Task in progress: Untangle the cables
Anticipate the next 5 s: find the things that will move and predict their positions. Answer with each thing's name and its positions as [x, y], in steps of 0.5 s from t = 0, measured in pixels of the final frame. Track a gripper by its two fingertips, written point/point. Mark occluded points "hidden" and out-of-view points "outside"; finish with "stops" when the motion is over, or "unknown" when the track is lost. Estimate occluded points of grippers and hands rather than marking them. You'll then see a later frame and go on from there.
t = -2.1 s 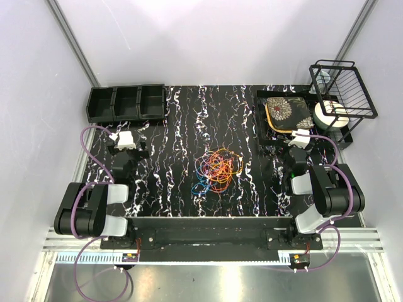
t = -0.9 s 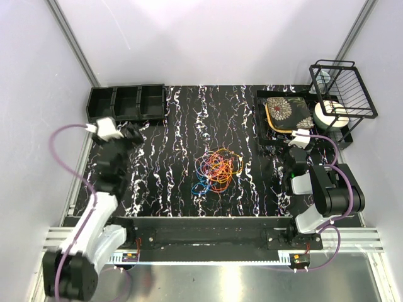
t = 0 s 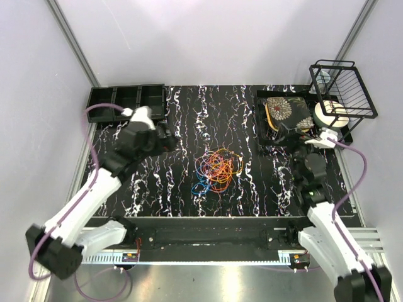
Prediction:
pink cable: [214, 165] [214, 165] [214, 165] [214, 165] [214, 165] [217, 150] [217, 131] [200, 161] [181, 145] [138, 116] [108, 98]
left gripper: [165, 128]/[176, 144] [212, 138]/[212, 157] [225, 144]/[224, 157] [225, 149]/[222, 159] [221, 155]/[217, 159] [216, 140]/[214, 143] [211, 119]/[208, 123] [201, 145]/[198, 149] [180, 130]/[177, 134] [139, 98]/[136, 101] [115, 82]/[112, 84]
right gripper: [281, 125]/[275, 141] [262, 148]/[267, 161] [261, 152]/[265, 164] [260, 154]/[264, 166] [259, 155]/[264, 167] [258, 153]/[263, 165] [253, 149]/[262, 161] [251, 153]/[260, 165] [255, 157]/[262, 168] [257, 160]/[262, 170] [257, 162]/[262, 172]

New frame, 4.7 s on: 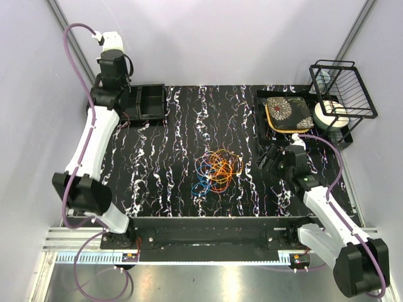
pink cable: [118, 108] [101, 91] [98, 87] [111, 99] [116, 101] [122, 102] [126, 104] stops
left gripper: [121, 87]/[118, 89] [111, 78]/[108, 80] [109, 76]/[105, 78] [116, 85]/[113, 86] [123, 91]/[120, 92] [129, 97]/[126, 99] [134, 102]/[129, 103] [130, 93]/[124, 100] [127, 76]/[135, 93] [131, 111]/[140, 130] [149, 136]/[157, 157]

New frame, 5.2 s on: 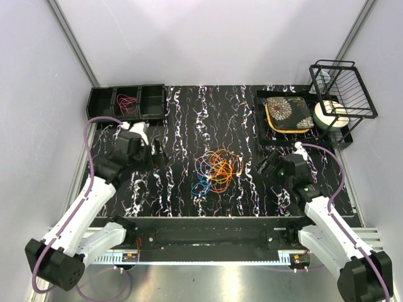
blue cable: [203, 179] [203, 179] [203, 179] [203, 179] [203, 179] [202, 167] [181, 130] [180, 163] [180, 177] stops
left gripper: [158, 143]/[166, 165] [184, 156]/[186, 180] [196, 158]/[194, 181] [202, 163]/[199, 177] [205, 167]/[202, 172] [205, 143]/[202, 147] [174, 125]/[171, 129] [182, 149]/[180, 157] [189, 162]/[186, 176] [196, 164]/[191, 178] [192, 169]/[188, 177]
right gripper: [256, 165]/[263, 176] [243, 165]/[251, 174] [232, 164]/[240, 173] stops

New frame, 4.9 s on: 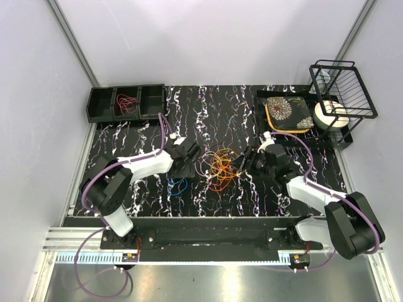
blue cable: [179, 179] [180, 176] [182, 154] [157, 129] [140, 103] [138, 91] [145, 93] [149, 95] [150, 96] stops
left gripper: [192, 169]/[188, 177] [190, 170]/[187, 172] [181, 146]/[178, 149] [161, 118]/[158, 122] [148, 85]/[145, 88] [142, 71]/[141, 73] [147, 76]/[145, 78] [150, 83]/[148, 85] [149, 89]/[147, 91] [148, 95]/[146, 97] [148, 98]/[146, 101]

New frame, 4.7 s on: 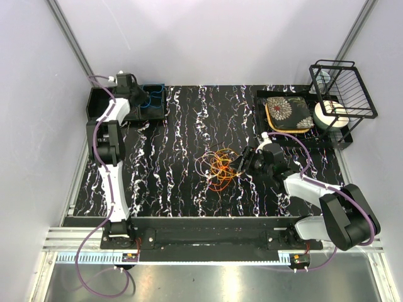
blue cable: [151, 98] [150, 99] [149, 100] [148, 101] [148, 105] [149, 108] hidden [149, 108] stops
left gripper: [148, 98]/[146, 100] [149, 99]/[147, 102] [149, 100]/[147, 103] [148, 99]/[145, 105] [144, 79]/[152, 92] [148, 75]/[161, 93] [168, 109]/[173, 128] [184, 132]/[185, 152] [197, 150]/[194, 168] [206, 162]/[202, 176] [210, 155]/[204, 168]

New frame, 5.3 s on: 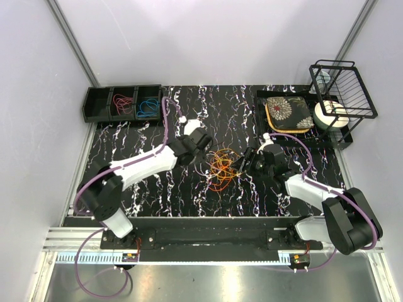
white cable: [207, 165] [207, 165] [207, 165] [206, 165] [194, 142] [200, 159] hidden hidden hidden hidden hidden
left gripper: [211, 146]/[205, 160] [212, 155]/[206, 167] [209, 163]/[203, 171] [206, 165]/[203, 168] [198, 138]/[196, 141] [199, 155]/[194, 163] [211, 159]/[206, 173] [218, 163]/[212, 177] [219, 163]/[213, 175] [215, 161]/[210, 171] [211, 163]/[208, 167]

